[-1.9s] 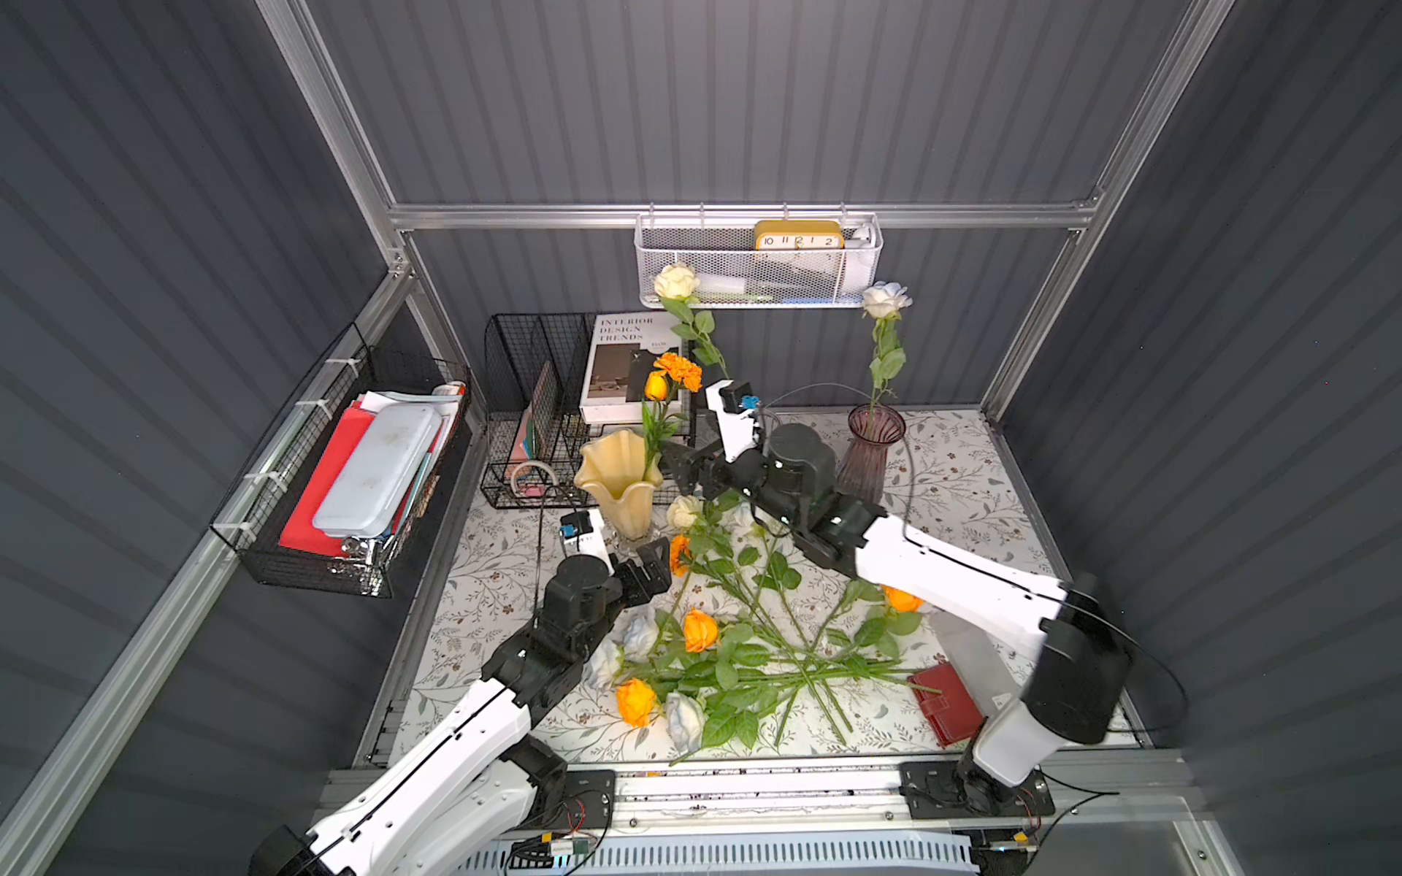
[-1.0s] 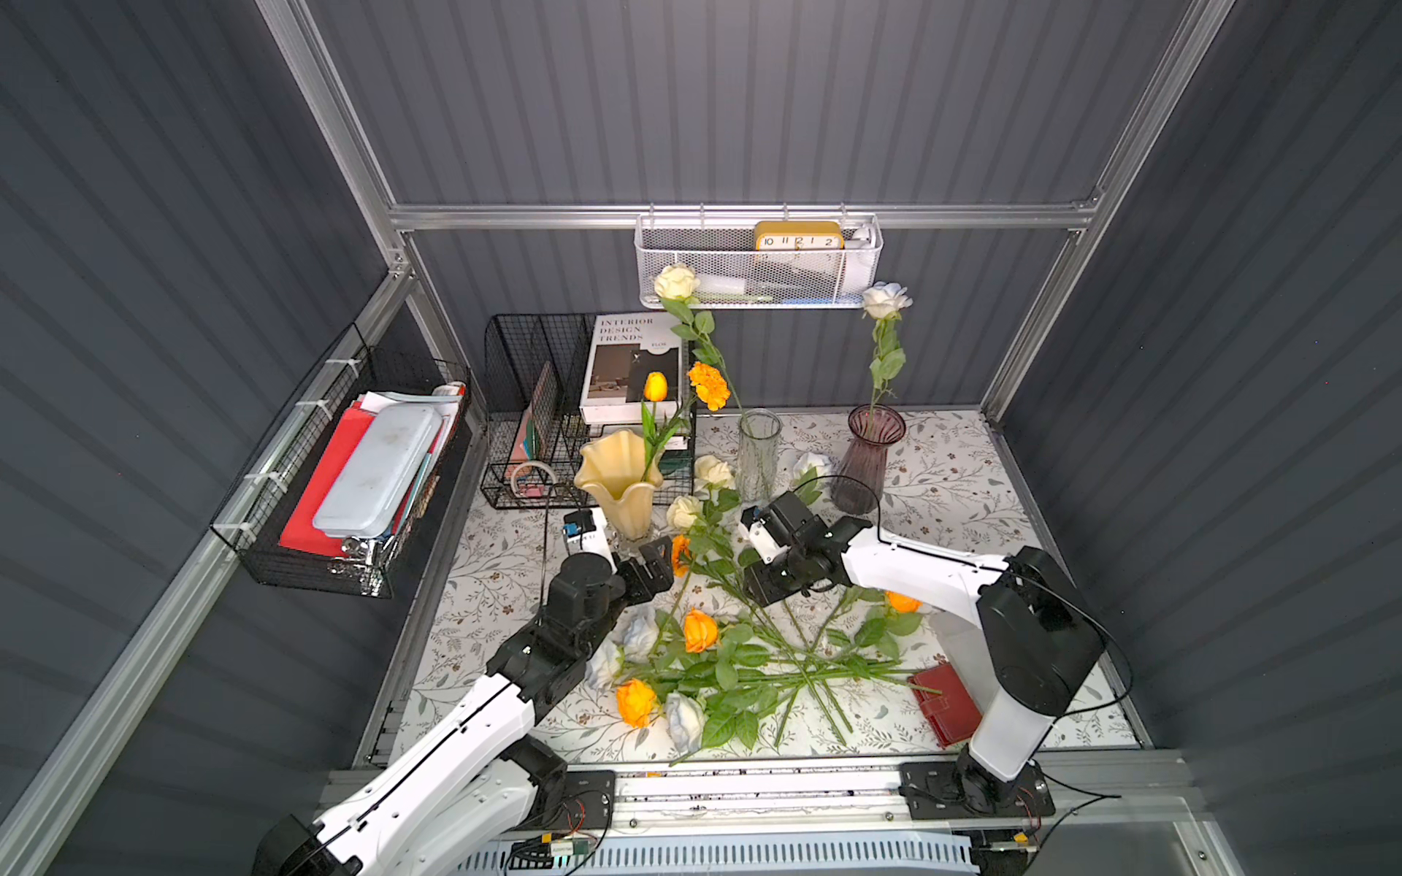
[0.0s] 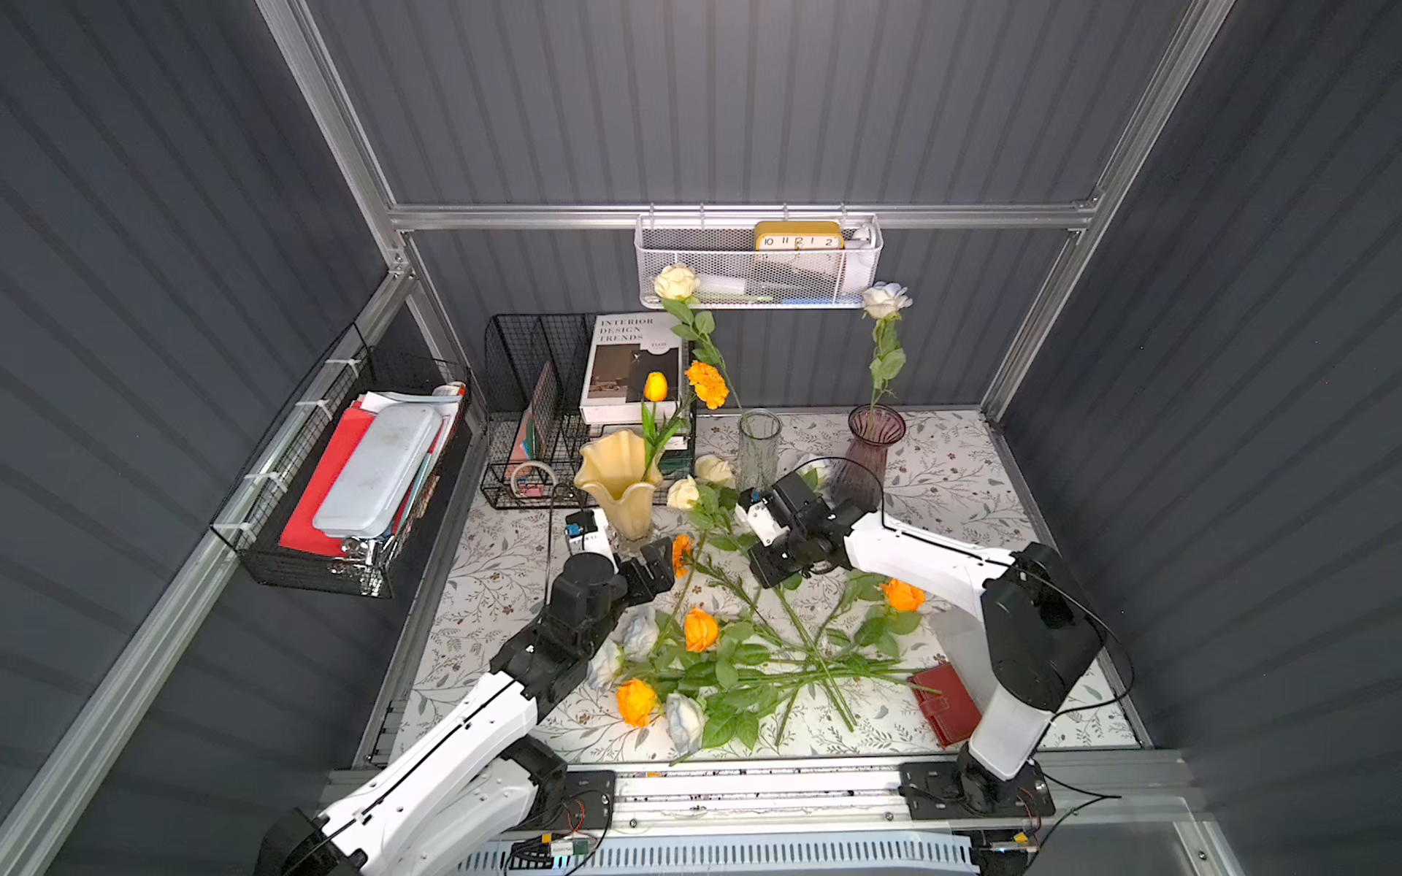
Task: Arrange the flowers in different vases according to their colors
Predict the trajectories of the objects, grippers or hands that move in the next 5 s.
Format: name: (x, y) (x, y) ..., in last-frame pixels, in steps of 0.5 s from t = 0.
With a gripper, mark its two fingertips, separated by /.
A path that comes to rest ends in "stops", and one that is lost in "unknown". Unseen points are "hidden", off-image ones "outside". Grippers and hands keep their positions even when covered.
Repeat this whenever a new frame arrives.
cream rose: (747, 565) (756, 552) (778, 539) (900, 307) (938, 223) (871, 243) (810, 277) (783, 350) stops
robot's right gripper: (753, 569)/(754, 568) (764, 563)/(766, 562) (803, 561)/(804, 560) (898, 374)/(901, 373) (900, 292)/(903, 292) (820, 277)/(823, 277) (789, 312)/(791, 312) (751, 397)/(800, 384) (767, 484)/(802, 481) (771, 532)/(793, 538) (773, 530)/(789, 535)

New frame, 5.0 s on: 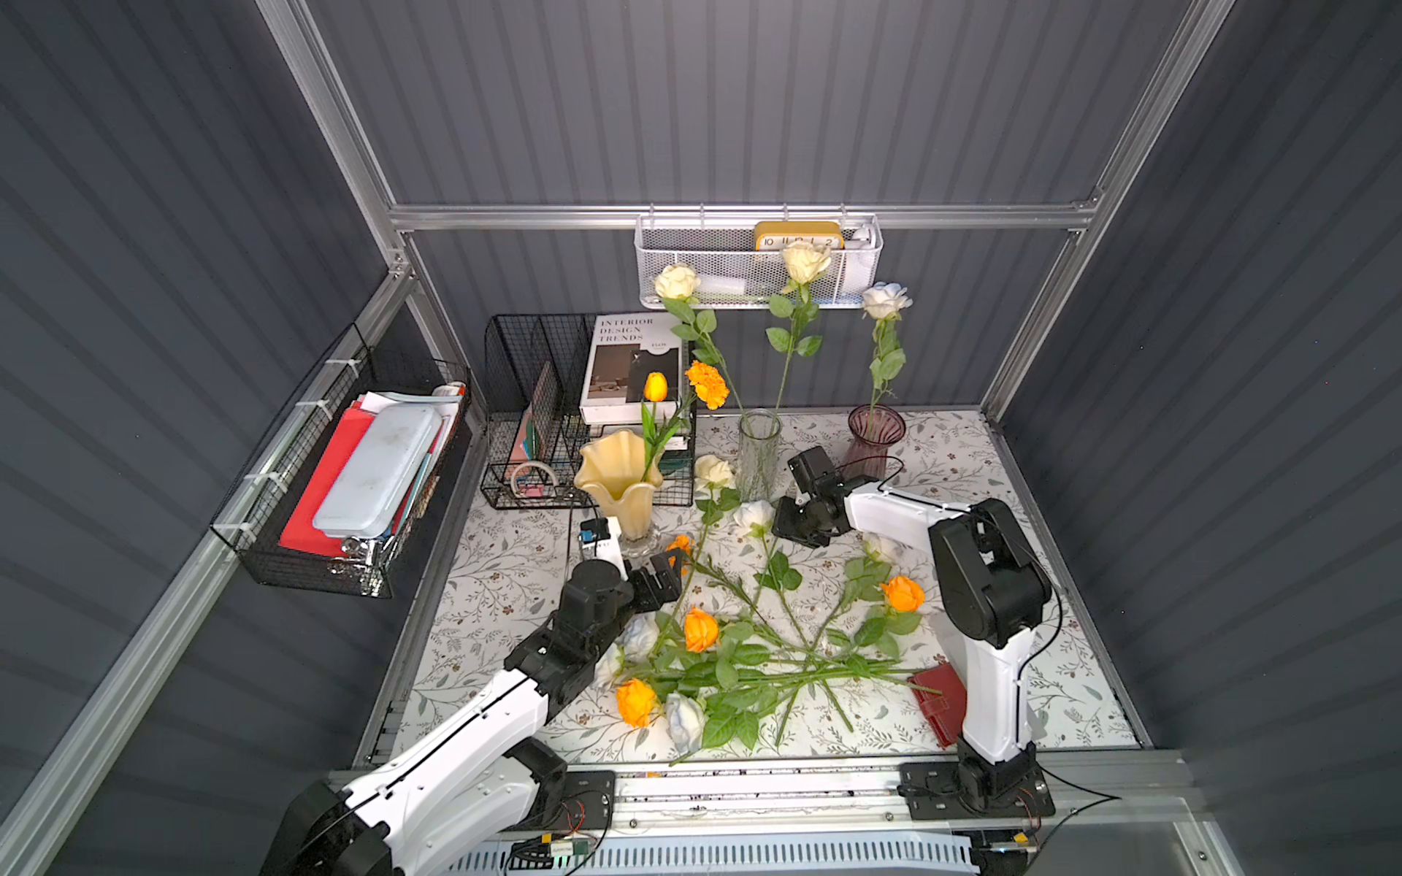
bluish-white rose: (780, 552) (788, 525) (795, 497) (813, 442) (896, 360) (1016, 280) (985, 276) (993, 261) (999, 247) (917, 359) (953, 382)
robot's right gripper: (773, 530)/(789, 535) (781, 521)/(783, 521) (791, 472)/(792, 473) (805, 424)/(806, 425) (857, 364)/(859, 365) (972, 293)/(975, 294) (947, 298)/(950, 298) (965, 270)/(968, 271) (959, 263)/(961, 263) (871, 350)/(920, 352) (849, 439)/(894, 433)

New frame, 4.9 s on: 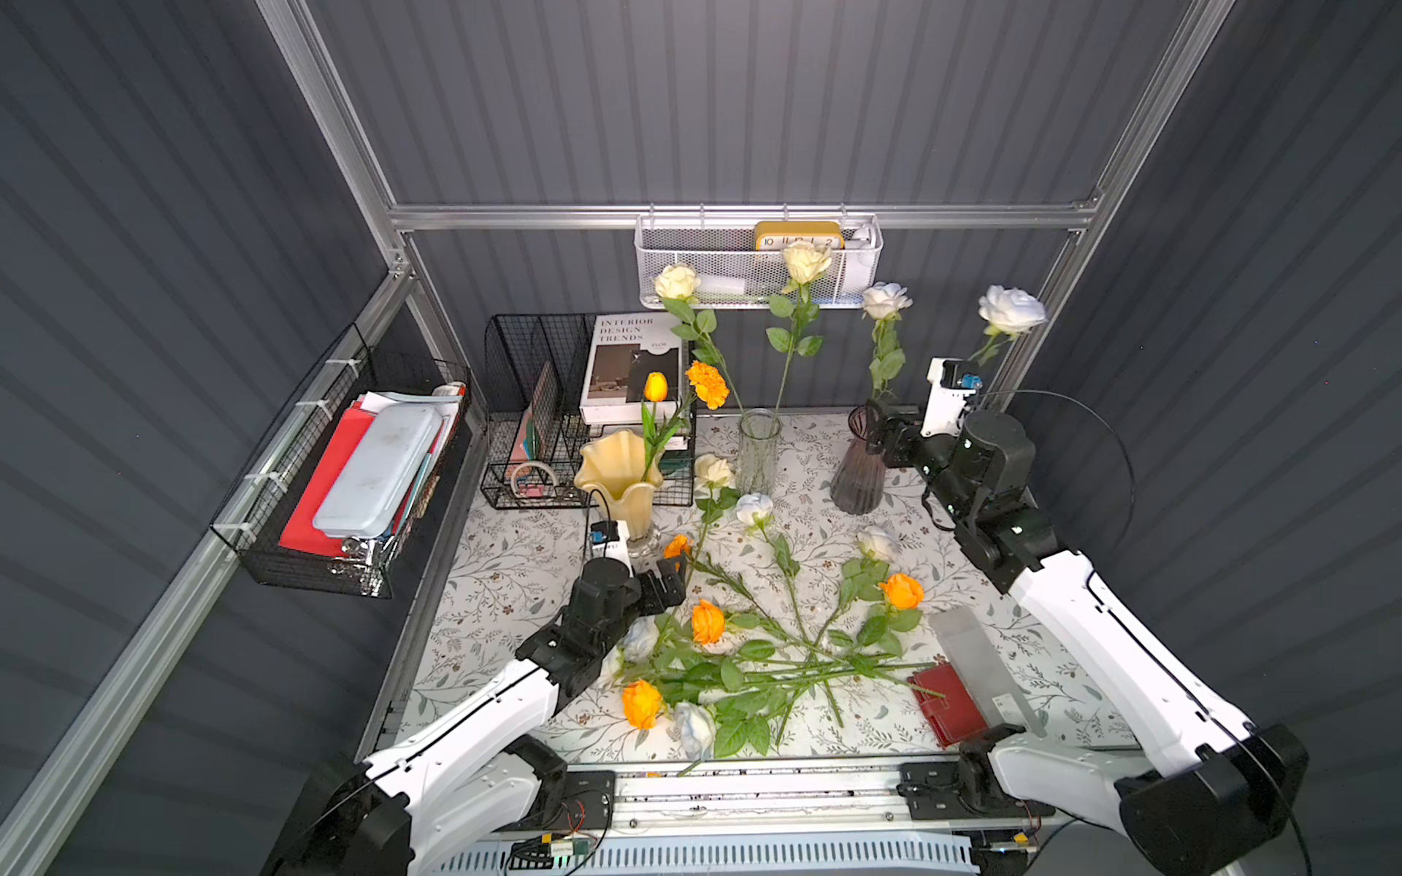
yellow-orange rose: (793, 648) (793, 648) (793, 648) (793, 648) (795, 646) (803, 638) (800, 642) (800, 642) (800, 644) (804, 644) (804, 599)
robot's right gripper: (865, 406)/(915, 403) (792, 572)/(825, 555) (788, 633)/(807, 615) (791, 647)/(808, 630) (803, 652)/(813, 641) (810, 612)/(811, 610) (803, 629)/(813, 617) (804, 653)/(813, 644) (805, 653)/(812, 646) (813, 645)/(815, 643) (811, 608)/(812, 606)

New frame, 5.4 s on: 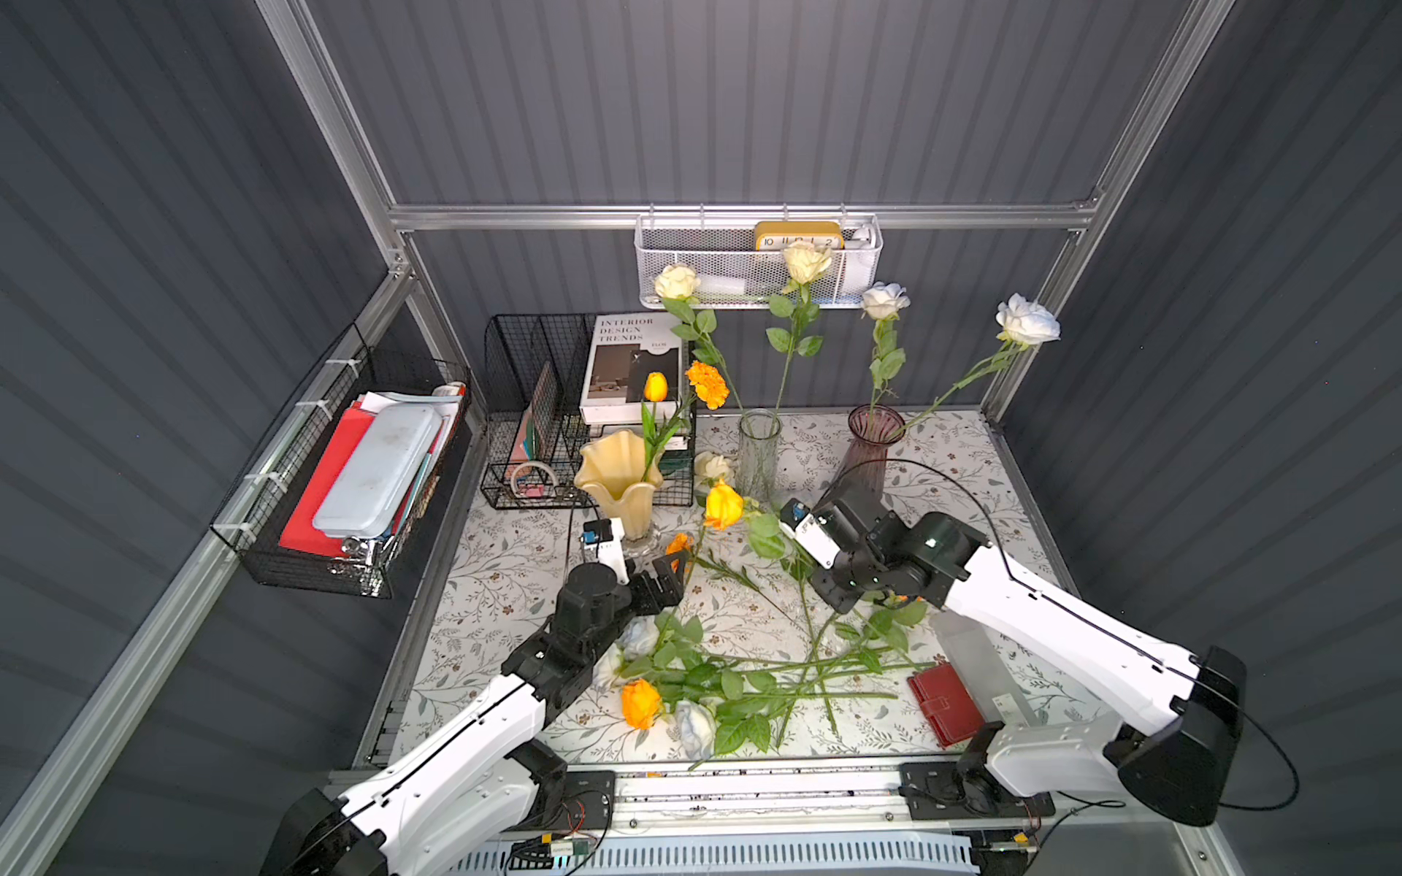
orange gerbera: (681, 427) (681, 427) (681, 427) (646, 417) (611, 406) stops
yellow-orange rose: (804, 561) (784, 438) (756, 336) (715, 286) (671, 319) (646, 381) (641, 398) (637, 412) stops
robot's right gripper: (818, 571)/(819, 569) (793, 446)/(794, 445) (775, 317)/(777, 316) (706, 308)/(708, 308) (665, 342)/(666, 341) (638, 401)/(650, 396) (668, 452)/(703, 435) (747, 596)/(777, 578) (757, 613)/(781, 593) (758, 602)/(764, 597) (756, 563)/(756, 562)

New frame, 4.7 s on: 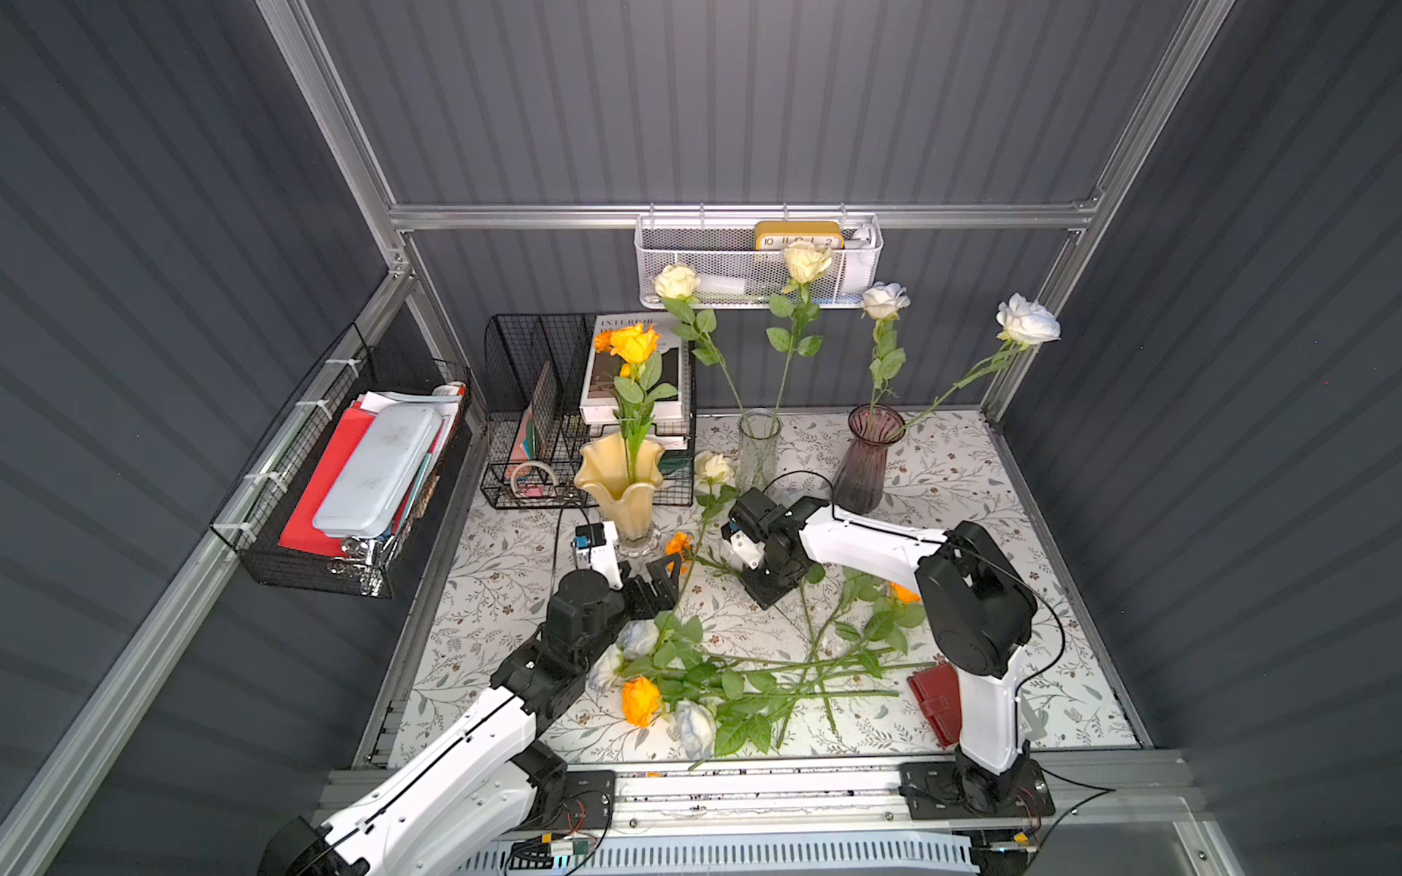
orange gerbera: (729, 576) (733, 535) (715, 490) (686, 442) (704, 324) (683, 309) (668, 371) (674, 431) (684, 468) (698, 449) (666, 450)
robot's left gripper: (628, 562)/(675, 556) (628, 563)/(676, 557) (629, 563)/(676, 557) (629, 563)/(676, 557) (629, 563)/(676, 558) (629, 563)/(676, 557) (629, 563)/(676, 557) (638, 553)/(687, 547) (657, 556)/(706, 550) (680, 554)/(728, 555) (697, 581)/(739, 586)
robot's right gripper: (760, 596)/(760, 595) (764, 558)/(764, 558) (754, 504)/(754, 503) (720, 489)/(720, 489) (704, 373)/(704, 372) (660, 336)/(661, 336) (635, 403)/(652, 397) (667, 443)/(686, 434) (718, 500)/(740, 491) (738, 516)/(763, 511) (779, 561)/(807, 560)

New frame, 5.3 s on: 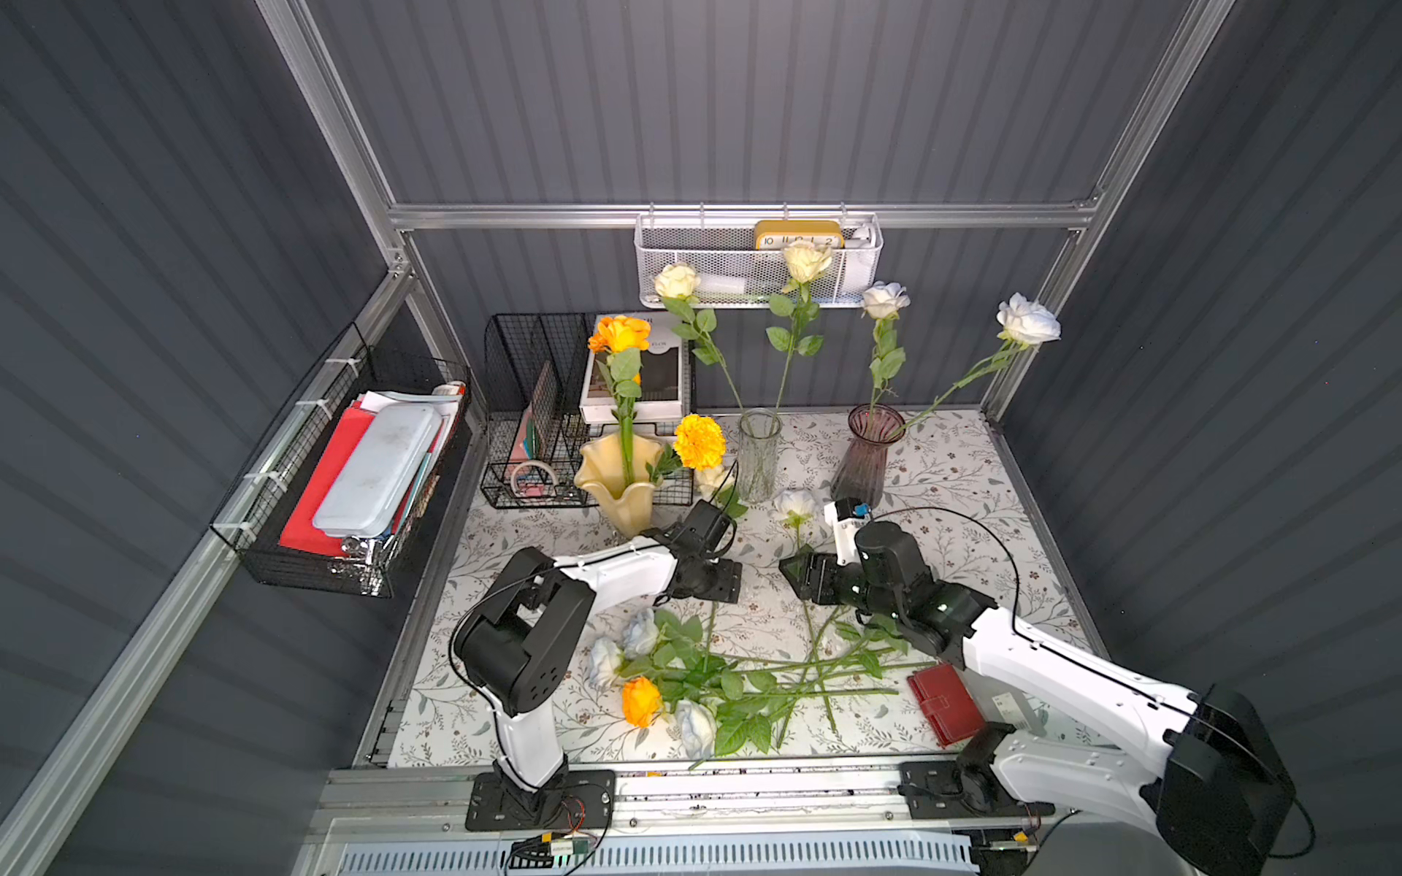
cream rose: (716, 558) (716, 558) (716, 558) (716, 558) (716, 558) (719, 556) (724, 551) (731, 547) (763, 566) (827, 519) (859, 401)
robot's left gripper: (703, 586)/(738, 591) (704, 611)/(735, 616) (713, 625)/(731, 627) (720, 625)/(721, 625) (712, 623)/(713, 623) (716, 615)/(717, 615) (719, 612)/(721, 613) (675, 574)/(723, 575) (644, 571)/(692, 566) stops
robot's right gripper: (781, 566)/(809, 565) (779, 571)/(806, 570) (777, 574)/(803, 573) (772, 581)/(797, 580) (739, 600)/(761, 605) (710, 586)/(729, 593) (715, 573)/(717, 574) (720, 566)/(721, 567) (739, 607)/(741, 607) (841, 621)/(842, 620) (775, 386)/(777, 385)

